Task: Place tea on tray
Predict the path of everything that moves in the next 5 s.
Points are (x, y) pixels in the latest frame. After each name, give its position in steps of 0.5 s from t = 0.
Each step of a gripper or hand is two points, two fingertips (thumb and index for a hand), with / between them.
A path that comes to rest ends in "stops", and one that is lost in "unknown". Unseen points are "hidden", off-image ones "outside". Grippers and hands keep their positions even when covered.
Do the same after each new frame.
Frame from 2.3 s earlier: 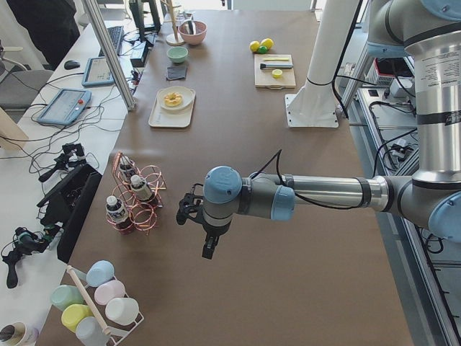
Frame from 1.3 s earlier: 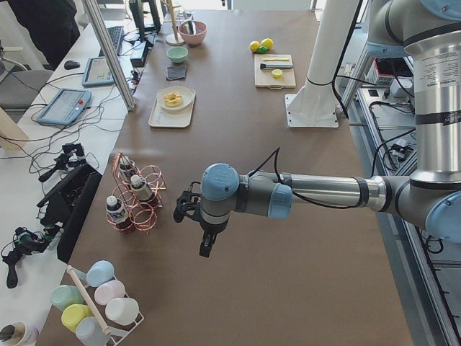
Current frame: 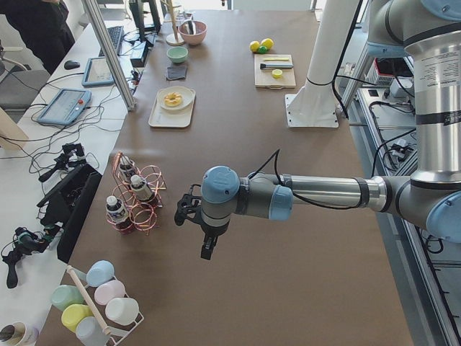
robot's left gripper: (208, 254)/(216, 229) (208, 254)/(216, 228) (207, 254)/(216, 228) (207, 253)/(216, 228) (207, 253)/(216, 228) (203, 248)/(212, 223) (182, 229)/(196, 206) (171, 215)/(188, 195) (172, 198)/(184, 177) (168, 188)/(177, 169) (160, 186)/(169, 168)

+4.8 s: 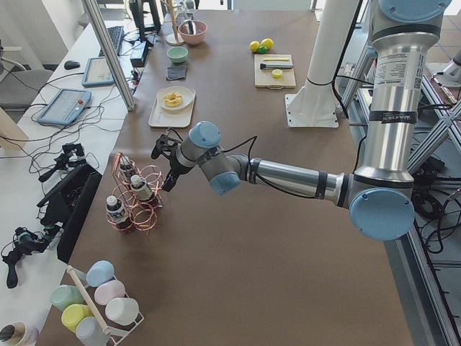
robot's left gripper: (164, 188)/(173, 169) (153, 183)/(163, 165) (138, 184)/(148, 166) (131, 183)/(140, 166) (130, 186)/(138, 170) (130, 184)/(136, 173) (130, 185)/(136, 173) (132, 186)/(138, 175) (134, 184)/(137, 178) (134, 180)/(137, 173) (133, 175)/(137, 168)

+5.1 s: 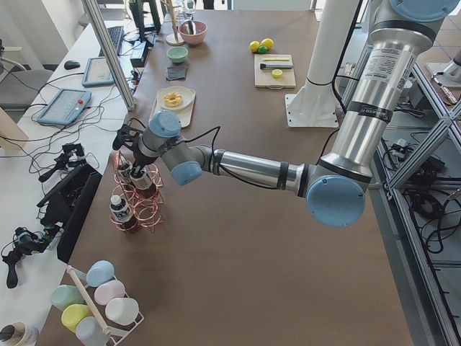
tea bottle with white cap: (143, 182) (141, 176) (139, 169) (142, 158) (154, 138) (166, 118) (183, 104) (200, 94) (215, 85) (220, 83) (221, 82)
robot's left gripper: (133, 174)/(137, 167) (133, 166)/(136, 159) (129, 163)/(132, 156) (126, 145)/(129, 138) (137, 122)/(140, 115) (156, 105)/(157, 98) (177, 89)/(177, 83) (201, 81)/(200, 76) (216, 74)/(215, 69) (221, 70)/(220, 65) (222, 70)/(221, 66)

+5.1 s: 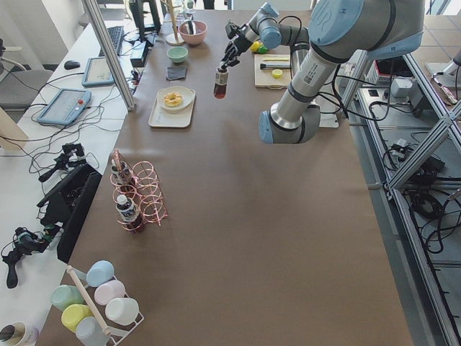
tea bottle with white cap: (221, 82) (221, 84) (222, 86) (222, 88) (223, 90) stops
robot's left gripper: (222, 71)/(221, 66) (222, 71)/(222, 68) (223, 73)/(222, 69) (223, 74)/(222, 71) (223, 77)/(223, 73) (224, 78)/(224, 75) (224, 80)/(224, 77) (224, 81)/(224, 77) (226, 84)/(225, 74) (226, 81)/(225, 71) (223, 73)/(223, 63)

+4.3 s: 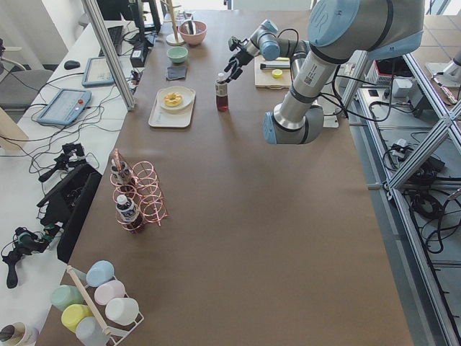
reacher stick with green handle: hidden hidden hidden hidden hidden (76, 24) (72, 24) (70, 24) (70, 24) (67, 26) (61, 28)
robot's left gripper: (226, 83)/(225, 74) (225, 76)/(225, 66) (215, 71)/(216, 60) (197, 79)/(200, 68) (180, 101)/(185, 90) (168, 136)/(176, 122) (168, 173)/(179, 155) (173, 194)/(186, 173) (183, 210)/(195, 187) (195, 240)/(207, 214) (197, 247)/(209, 221)
robot's right gripper: (223, 7)/(225, 2) (223, 7)/(225, 3) (223, 7)/(224, 2) (215, 8)/(217, 4) (208, 21)/(211, 18) (207, 34)/(211, 32) (215, 51)/(219, 47) (228, 62)/(231, 55) (224, 72)/(227, 64) (214, 76)/(218, 67) (217, 82)/(220, 73)

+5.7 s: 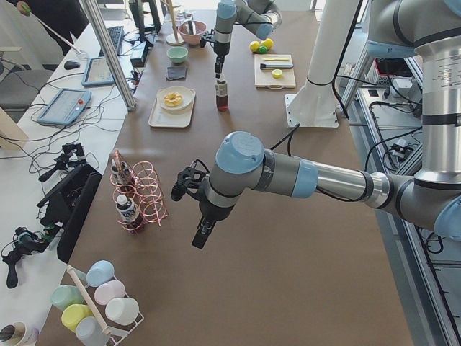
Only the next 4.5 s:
tea bottle with white cap: (222, 94) (222, 94) (222, 94) (219, 92) (215, 88) (211, 85) (196, 91) (180, 98) (171, 102) (169, 104)
reacher stick with green handle: (53, 32) (60, 22) (68, 13) (69, 15) (66, 23) (64, 32) (63, 41) (63, 50) (66, 58) (70, 65)
human hand: (30, 9)/(27, 15) outside outside outside outside (29, 14)/(27, 22) (29, 18)/(27, 26) (29, 24)/(27, 31) (32, 29)/(29, 36) (36, 34)/(33, 40)
robot's left gripper: (198, 243)/(210, 217) (198, 242)/(210, 216) (198, 241)/(209, 215) (198, 241)/(209, 214) (198, 241)/(209, 214) (198, 242)/(209, 215) (199, 246)/(210, 219) (198, 253)/(208, 225) stops
robot's right gripper: (215, 78)/(217, 74) (216, 80)/(218, 73) (218, 82)/(220, 74) (218, 80)/(219, 77) (215, 71)/(216, 68) (204, 70)/(206, 66) (182, 77)/(184, 73) (168, 85)/(170, 81) (165, 87)/(167, 84) (164, 89)/(165, 85)

